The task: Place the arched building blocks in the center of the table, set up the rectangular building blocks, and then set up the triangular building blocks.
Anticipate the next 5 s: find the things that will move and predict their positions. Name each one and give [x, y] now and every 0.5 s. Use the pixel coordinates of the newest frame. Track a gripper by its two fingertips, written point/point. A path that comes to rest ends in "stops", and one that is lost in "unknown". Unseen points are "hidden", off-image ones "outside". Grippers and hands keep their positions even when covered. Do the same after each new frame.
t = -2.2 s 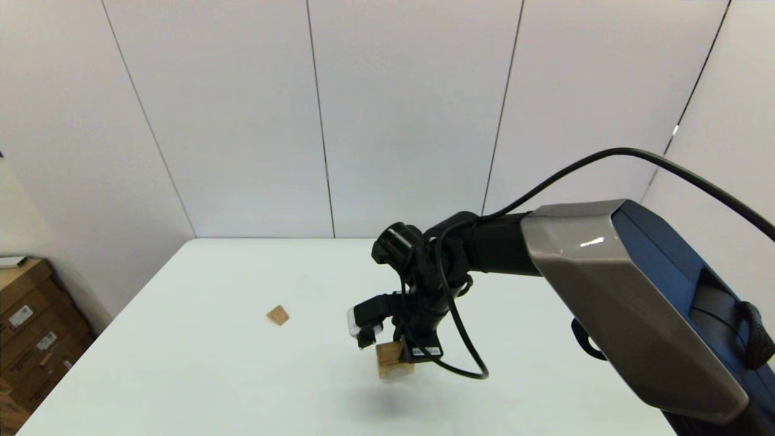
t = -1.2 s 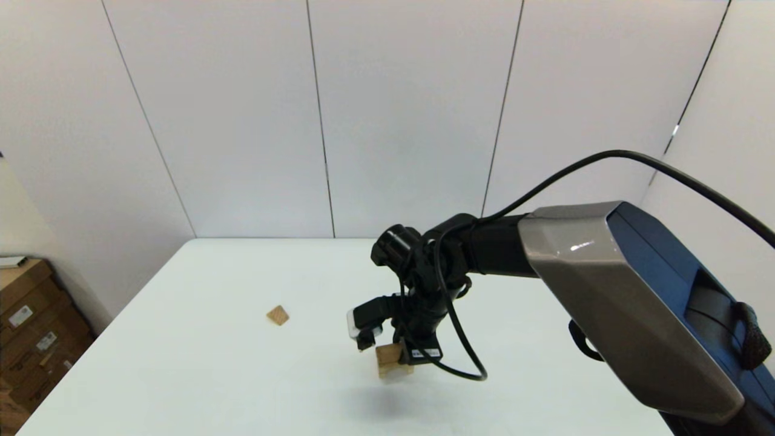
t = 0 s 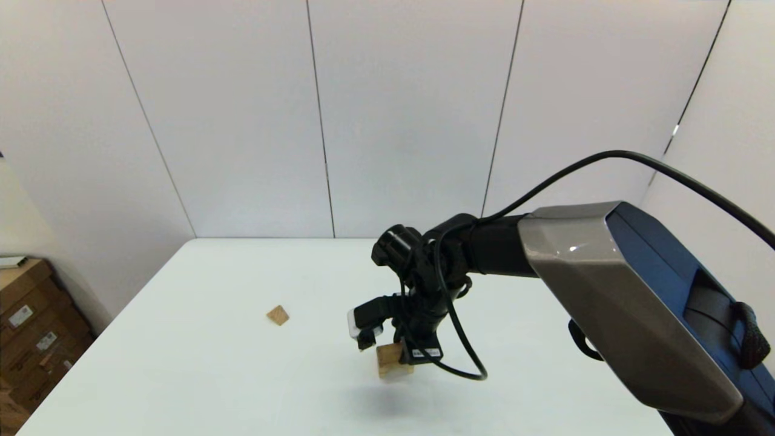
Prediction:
robot's right gripper: [405, 358]/[402, 346] [407, 369]/[399, 337] [415, 352]/[406, 306] [479, 304]/[473, 249] [620, 330]/[616, 260] outside/[772, 337] outside outside outside outside outside

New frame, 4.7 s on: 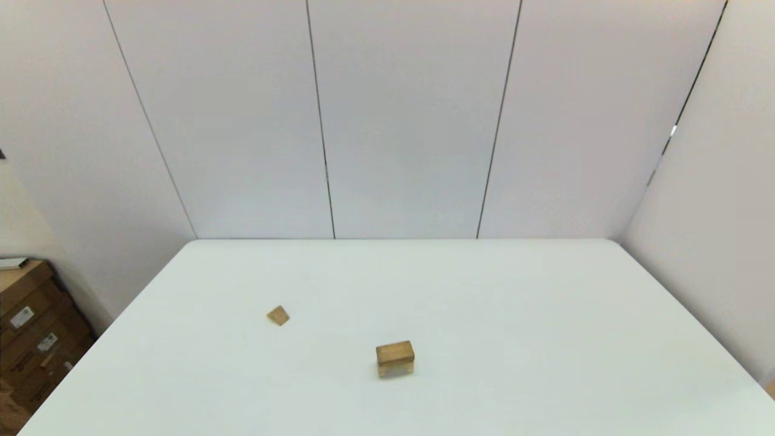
robot's left gripper: outside outside outside outside outside outside outside outside outside [25, 329]/[108, 344] [151, 293]/[210, 293]

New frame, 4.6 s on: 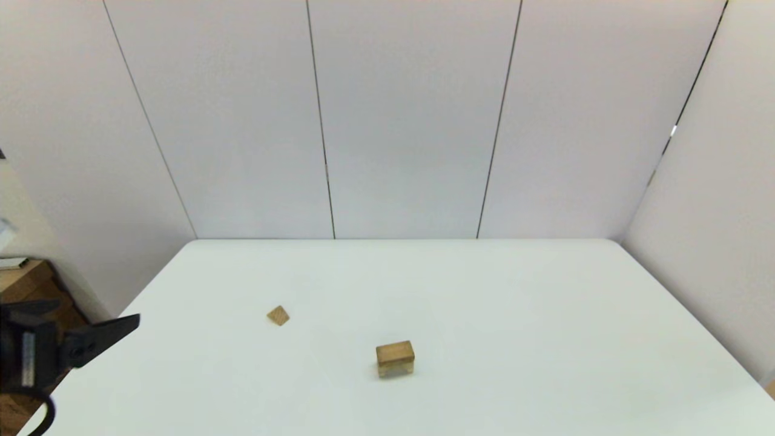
robot's left gripper: [54, 313]/[131, 324] [171, 296]/[227, 291] [219, 302]/[267, 296] [225, 296]/[263, 313] [231, 290]/[263, 315] [242, 299]/[288, 298] [249, 318]/[293, 289] [248, 328]/[288, 297] [254, 329]/[292, 297] stops

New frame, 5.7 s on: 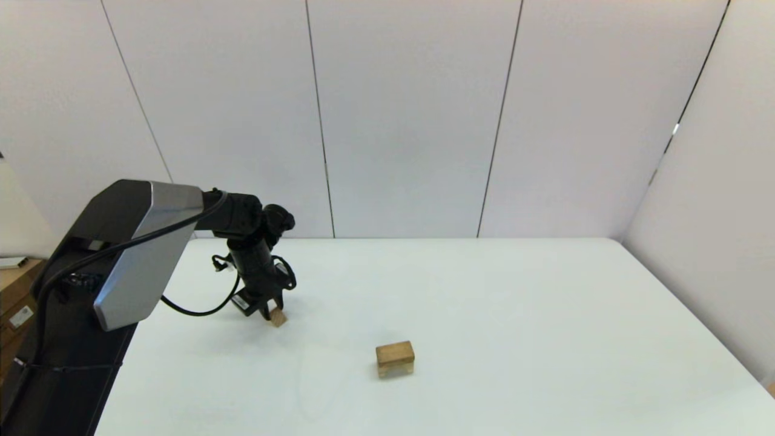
triangular wooden block: [277, 317] [262, 296] [276, 294] [305, 302] [334, 311] [358, 325] [382, 339] [391, 345] stops
robot's left gripper: [269, 318]/[276, 312] [260, 297]/[268, 292] [264, 282]/[274, 283] [293, 302]/[299, 310] [327, 304]/[326, 315] [367, 313]/[366, 324] [387, 331]/[387, 341] [391, 339]/[392, 349] stops

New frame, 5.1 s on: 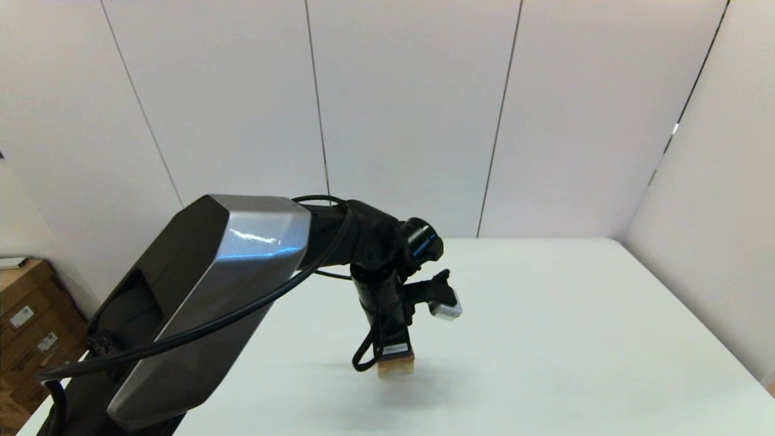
robot's left gripper: [392, 341]/[394, 351] [391, 341]/[393, 352] [391, 340]/[393, 350] [391, 338]/[393, 348] [388, 338]/[390, 349] [389, 340]/[390, 350] [389, 341]/[391, 351] [388, 334]/[392, 359] [377, 301]/[387, 344] [270, 190]/[311, 228] outside/[63, 214]

